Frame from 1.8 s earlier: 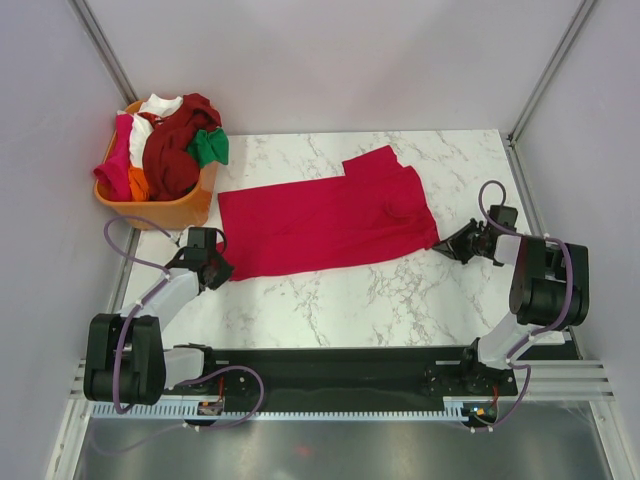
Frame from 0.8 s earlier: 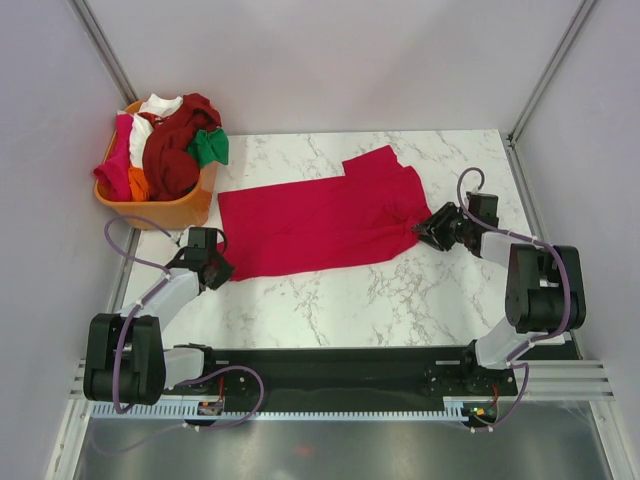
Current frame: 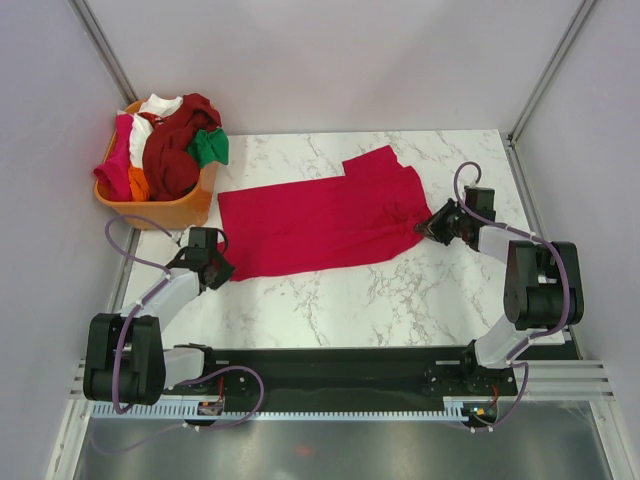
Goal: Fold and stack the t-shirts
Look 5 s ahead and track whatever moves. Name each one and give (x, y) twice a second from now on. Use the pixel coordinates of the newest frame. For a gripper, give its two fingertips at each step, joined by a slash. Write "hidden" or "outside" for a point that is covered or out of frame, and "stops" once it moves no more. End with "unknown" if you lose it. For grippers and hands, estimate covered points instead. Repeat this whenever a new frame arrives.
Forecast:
red t-shirt: (329, 221) (329, 221) (329, 221) (329, 221) (329, 221) (329, 221) (327, 216) (328, 229) (328, 234) (327, 236) (330, 239)
robot's left gripper: (229, 275)/(229, 275) (229, 275)/(229, 275) (228, 274)/(228, 274) (228, 275)/(228, 275) (228, 275)/(228, 275) (228, 275)/(228, 275) (220, 271)/(220, 271) (218, 283)/(218, 283) (227, 294)/(227, 294) (221, 298)/(234, 281) (203, 268)/(217, 251)
robot's right gripper: (415, 228)/(415, 228) (433, 228)/(433, 228) (422, 220)/(439, 233) (410, 228)/(422, 236) (412, 225)/(420, 230) (411, 231)/(413, 232) (437, 233)/(437, 233) (453, 245)/(468, 257) (432, 221)/(453, 232) (406, 252)/(407, 252) (417, 253)/(418, 254)

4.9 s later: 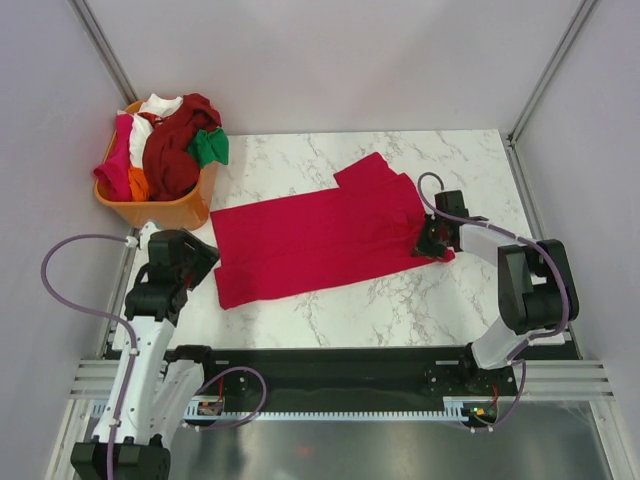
red t-shirt: (327, 238) (350, 246) (355, 248) (355, 248) (355, 248) (355, 249) stops
robot's left gripper: (202, 267)/(216, 250) (208, 258)/(222, 245) (240, 222)/(254, 213) (246, 242)/(265, 236) (233, 258)/(255, 253) (238, 244)/(259, 238) (242, 219)/(260, 215) (236, 210)/(255, 206) (248, 207)/(248, 207) (247, 196)/(247, 196) (240, 224)/(240, 224)
robot's right gripper: (413, 253)/(414, 254) (428, 271)/(449, 285) (416, 183)/(445, 196) (409, 166)/(435, 175) (393, 170)/(407, 174) (404, 173)/(404, 173) (404, 187)/(404, 187) (401, 187)/(401, 187) (400, 188)/(400, 188) (408, 173)/(408, 173) (422, 195)/(422, 195)

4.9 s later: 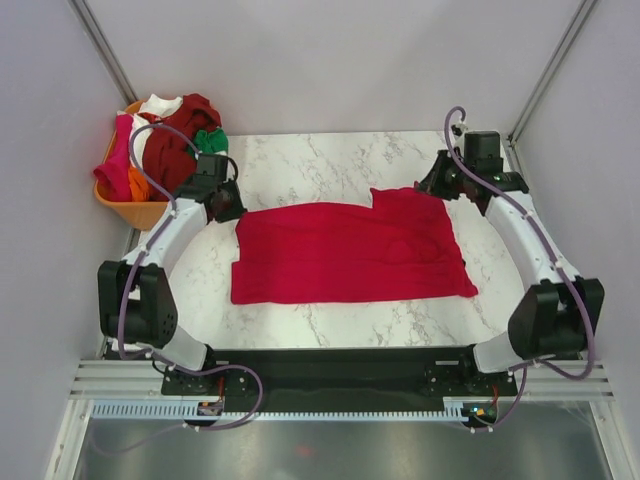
red t-shirt: (353, 251) (353, 262) (353, 269) (353, 269) (347, 266) (332, 231) (330, 241) (334, 260) (335, 269) (335, 270) (333, 264)
robot's left gripper: (241, 214)/(241, 214) (242, 250)/(242, 250) (219, 275)/(248, 262) (232, 267)/(261, 256) (246, 267)/(260, 263) (264, 280)/(264, 280) (339, 319)/(339, 319) (332, 339)/(362, 333) (290, 293)/(323, 286) (303, 215)/(327, 210) (304, 195)/(328, 190)
robot's right gripper: (418, 188)/(418, 188) (431, 241)/(431, 241) (428, 264)/(456, 282) (426, 272)/(453, 291) (435, 275)/(438, 277) (399, 195)/(399, 195) (323, 158)/(340, 168) (387, 162)/(409, 175) (376, 240)/(403, 247) (383, 231)/(411, 235) (386, 231)/(414, 235)

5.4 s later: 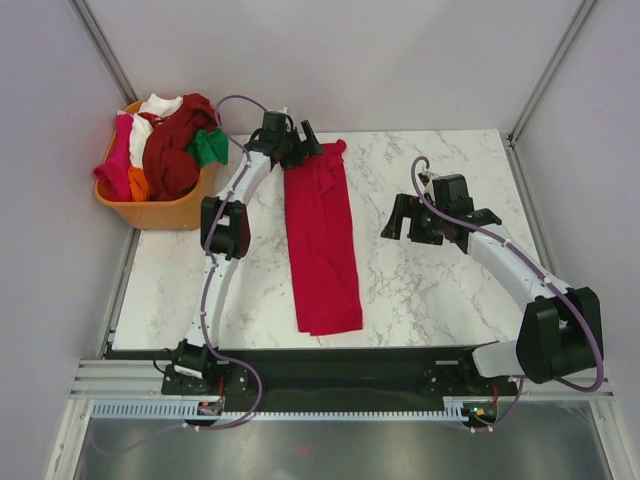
red t-shirt: (322, 238) (322, 237) (322, 237) (322, 237) (322, 237) (322, 237) (322, 239) (322, 241) (319, 234) (318, 209) (319, 208)
robot's left gripper: (304, 163)/(326, 153) (305, 136)/(327, 127) (302, 269)/(329, 266) (282, 312)/(309, 310) (289, 317)/(314, 317) (305, 316)/(305, 316) (302, 319)/(302, 319) (298, 325)/(298, 325) (298, 307)/(298, 307) (291, 254)/(291, 254) (289, 221)/(289, 221)
robot's right gripper: (383, 234)/(411, 238) (375, 240)/(402, 242) (366, 298)/(387, 298) (357, 315)/(375, 315) (357, 314)/(371, 315) (354, 320)/(361, 320) (359, 323)/(359, 323) (362, 327)/(362, 327) (351, 292)/(351, 292) (350, 244)/(350, 244) (345, 211)/(345, 211)

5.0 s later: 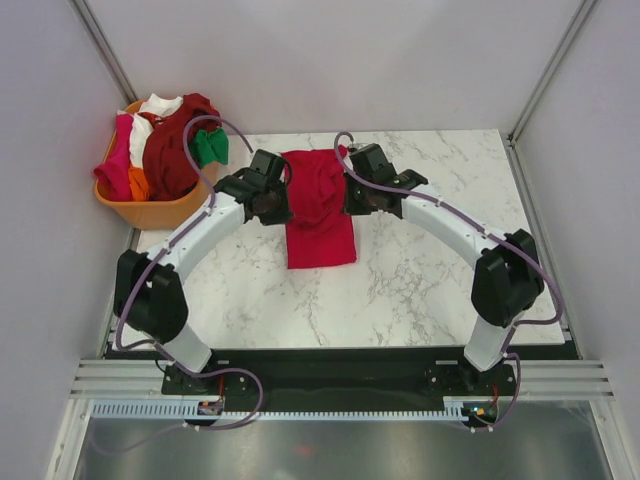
red t-shirt: (319, 208) (318, 206) (318, 206) (318, 206) (318, 207) (317, 207) (321, 214) (326, 235) (326, 243) (323, 240) (324, 230)
robot's left gripper: (289, 221)/(289, 221) (280, 206)/(307, 200) (264, 195)/(295, 188) (274, 260)/(301, 255) (278, 262)/(303, 256) (285, 262)/(303, 257) (297, 259)/(297, 259) (306, 284)/(306, 284) (299, 268)/(299, 268) (292, 229)/(292, 229) (295, 206)/(295, 206)
robot's right gripper: (345, 210)/(345, 210) (332, 193)/(357, 195) (350, 199)/(378, 201) (345, 249)/(366, 253) (352, 258)/(353, 258) (351, 259)/(351, 259) (352, 261)/(352, 261) (364, 278)/(364, 278) (367, 254)/(367, 254) (355, 218)/(355, 218) (357, 203)/(357, 203)

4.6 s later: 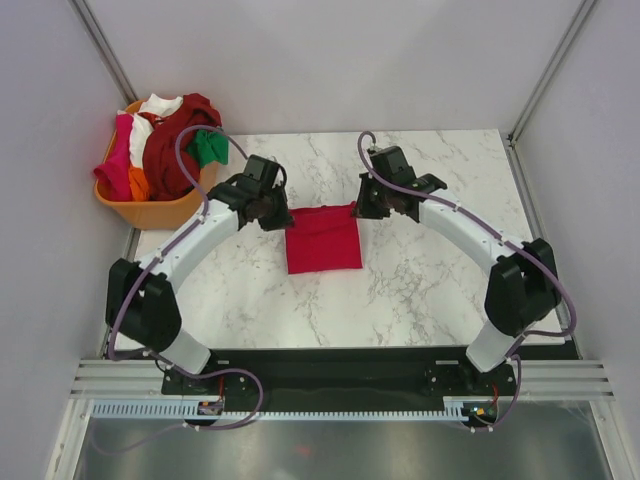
red t-shirt: (323, 239) (324, 228) (324, 226) (324, 226) (324, 226) (325, 224) (354, 203) (409, 174) (450, 162) (466, 160) (467, 160)
robot's left gripper: (292, 225)/(292, 225) (295, 202)/(297, 201) (281, 183)/(308, 175) (262, 226)/(292, 221) (239, 255)/(271, 253) (236, 256)/(268, 255) (234, 256)/(267, 254) (236, 257)/(268, 255) (239, 260)/(271, 259) stops
robot's right gripper: (354, 215)/(354, 215) (357, 200)/(357, 200) (358, 177)/(380, 182) (351, 235)/(377, 241) (348, 231)/(368, 238) (350, 227)/(352, 228) (373, 201)/(373, 201) (435, 166)/(435, 166) (482, 157)/(482, 157) (500, 138)/(530, 147) (467, 101)/(471, 103)

